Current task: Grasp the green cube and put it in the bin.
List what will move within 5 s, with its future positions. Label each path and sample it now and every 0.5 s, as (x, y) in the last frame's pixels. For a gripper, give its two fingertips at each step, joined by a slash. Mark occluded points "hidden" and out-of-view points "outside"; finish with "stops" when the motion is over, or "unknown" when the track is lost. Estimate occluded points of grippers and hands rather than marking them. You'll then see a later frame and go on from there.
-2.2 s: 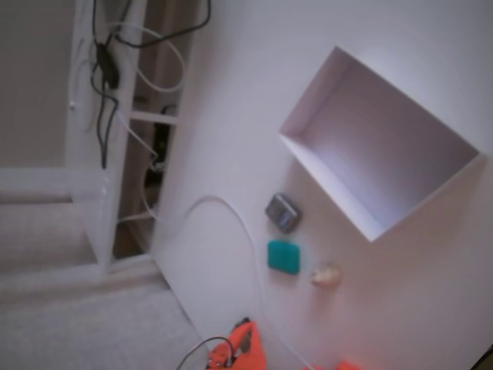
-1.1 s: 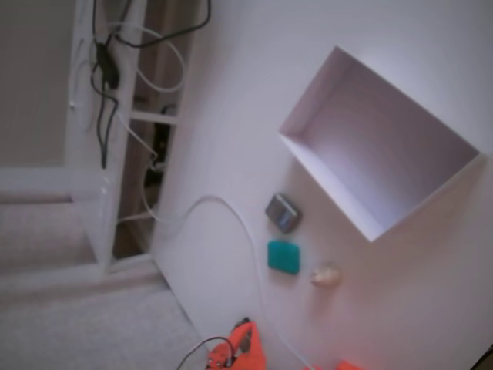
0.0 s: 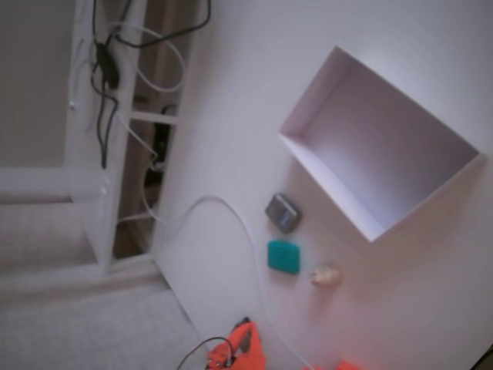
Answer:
green cube: (283, 257) (283, 257) (283, 257) (283, 257) (283, 257) (283, 257) (283, 257) (283, 257) (284, 257) (283, 256) (279, 246)
orange robot gripper: (250, 324)/(254, 323) (173, 323)/(209, 321) (38, 340)/(95, 329) (54, 326)/(121, 341) (225, 254)/(247, 309) (272, 230)/(284, 289) (275, 228)/(289, 282) (279, 235)/(291, 285) (281, 234)/(289, 274) (274, 236)/(280, 266) (231, 220)/(235, 226)

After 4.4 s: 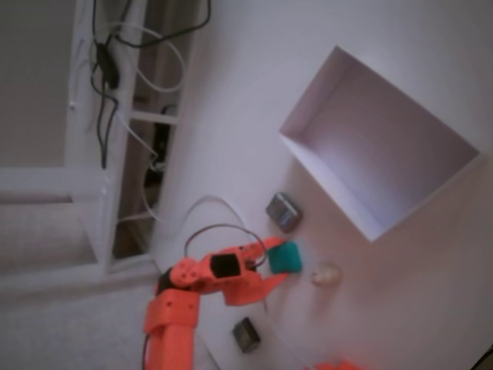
green cube: (284, 257) (280, 248) (278, 244) (278, 244) (278, 244) (273, 242) (261, 238) (259, 195) (280, 121) (318, 113) (345, 107)
orange robot gripper: (283, 240)/(289, 274) (240, 223)/(244, 234) (233, 219)/(247, 241) (252, 220)/(272, 260) (268, 222)/(284, 261) (270, 223)/(283, 256) (256, 221)/(271, 251) (251, 176)/(271, 210) (266, 96)/(297, 141) (279, 93)/(314, 134) (257, 106)/(294, 140)

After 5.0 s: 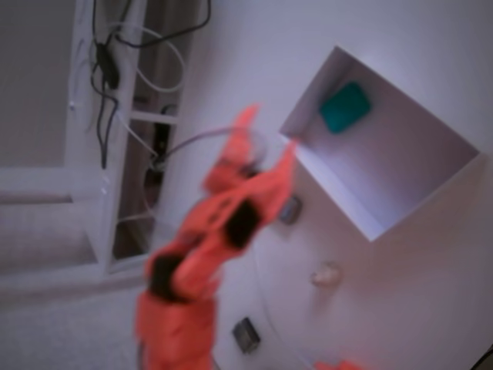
orange robot gripper: (257, 106)/(294, 140) (122, 284)/(163, 281) (193, 302)/(227, 304) (244, 312)/(254, 312) (252, 315)/(257, 314) stops

